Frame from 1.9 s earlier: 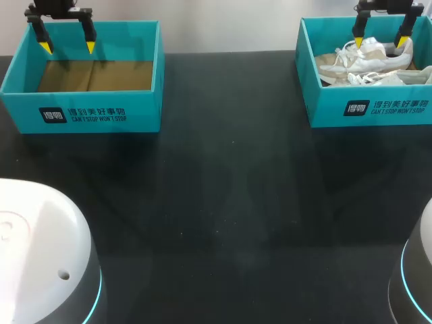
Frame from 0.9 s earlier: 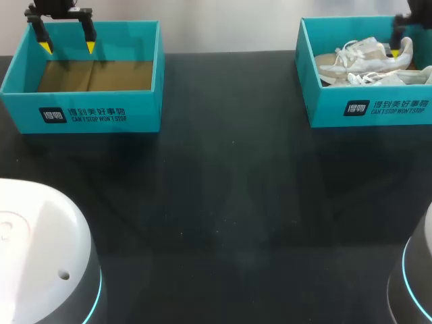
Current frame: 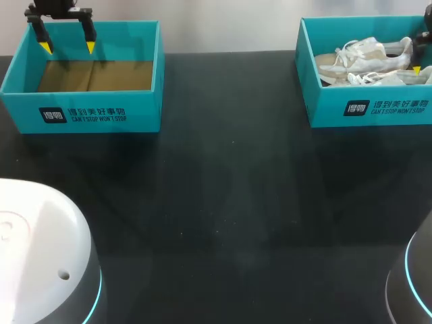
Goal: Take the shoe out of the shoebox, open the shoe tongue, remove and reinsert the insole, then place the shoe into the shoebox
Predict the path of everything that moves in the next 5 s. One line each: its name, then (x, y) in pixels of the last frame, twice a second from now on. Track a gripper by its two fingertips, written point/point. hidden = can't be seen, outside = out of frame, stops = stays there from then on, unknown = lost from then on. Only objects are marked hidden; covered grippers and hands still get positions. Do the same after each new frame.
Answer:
white sneaker: (385, 86) (385, 86) (385, 86) (384, 86) (383, 82) (381, 79) (385, 64) (387, 49) (385, 29) (369, 30) (344, 55)
robot's right gripper: (417, 78)/outside (418, 86)/outside (415, 93)/outside (414, 99)/outside (422, 98)/(427, 98) (428, 89)/outside outside outside outside outside (405, 68)/(413, 67)

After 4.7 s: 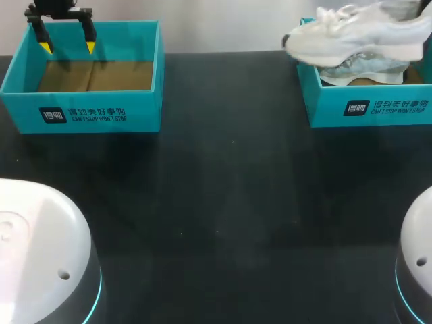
white sneaker: (358, 36) (334, 67) (309, 99) (284, 130) (260, 158) (236, 186) (218, 207) (209, 217) (200, 227) (195, 227) (194, 227)
robot's right gripper: (426, 38)/outside (394, 84)/(401, 83) (390, 92)/(398, 91) (350, 139)/(358, 139) (313, 184)/(321, 185) (308, 185)/(316, 185) (284, 215)/(292, 216) (274, 223)/(281, 224) (265, 229)/(272, 229) (258, 231)/(265, 231) (242, 225)/(274, 226)

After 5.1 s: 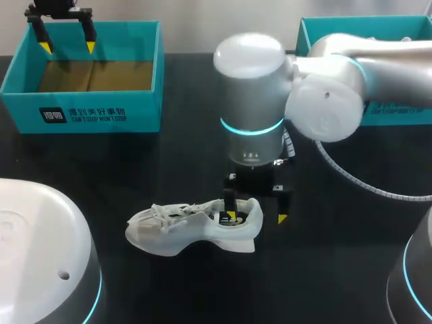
robot's right gripper: (238, 222)/(276, 224) (244, 207)/(285, 201) (274, 200)/(308, 186) (297, 189)/(323, 177) (316, 180)/(330, 172) (317, 185)/(331, 175) (341, 206)/(344, 184) (334, 215)/(339, 190) (321, 227)/(325, 194) (324, 225)/(321, 192) (324, 228)/(318, 195)

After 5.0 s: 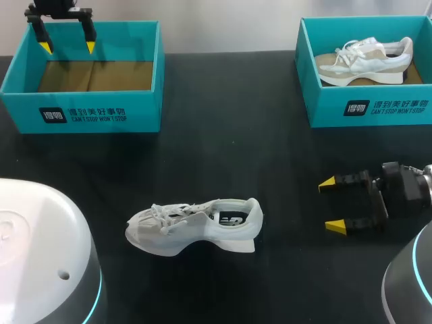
robot's right gripper: (324, 228)/(318, 195) (305, 240)/(304, 206) (289, 242)/(288, 207) (269, 248)/(271, 213) (258, 245)/(263, 212) (252, 245)/(257, 212) (244, 247)/(250, 215) (240, 247)/(245, 215) (234, 247)/(239, 216) (231, 246)/(235, 214) (231, 244)/(235, 216)

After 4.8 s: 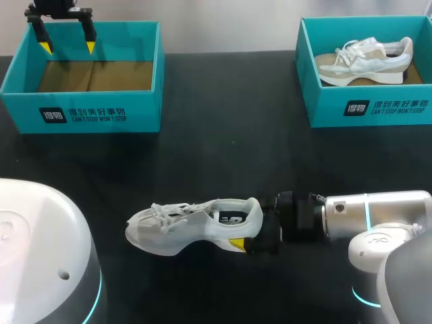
robot's left gripper: (55, 56)/(90, 56) (55, 56)/(90, 56) (55, 56)/(90, 55) (81, 77)/(119, 75) (90, 88)/(128, 81) (119, 114)/(158, 108) (153, 149)/(195, 144) (155, 151)/(197, 146) (166, 170)/(208, 166) (178, 190)/(220, 193) (183, 193)/(224, 196)

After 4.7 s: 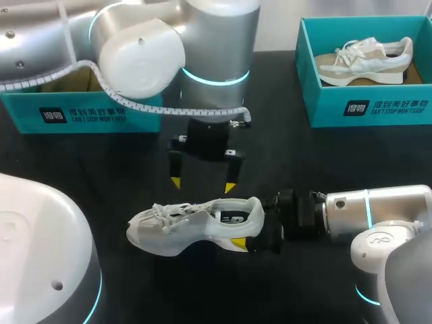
robot's left gripper: (182, 188)/(223, 192) (183, 197)/(223, 201) (187, 211)/(225, 216) (186, 218)/(223, 225) (180, 222)/(215, 230) (172, 220)/(206, 229) (167, 216)/(204, 225) (171, 212)/(208, 221) (178, 213)/(195, 217) (176, 212)/(178, 212) (152, 217)/(154, 216)

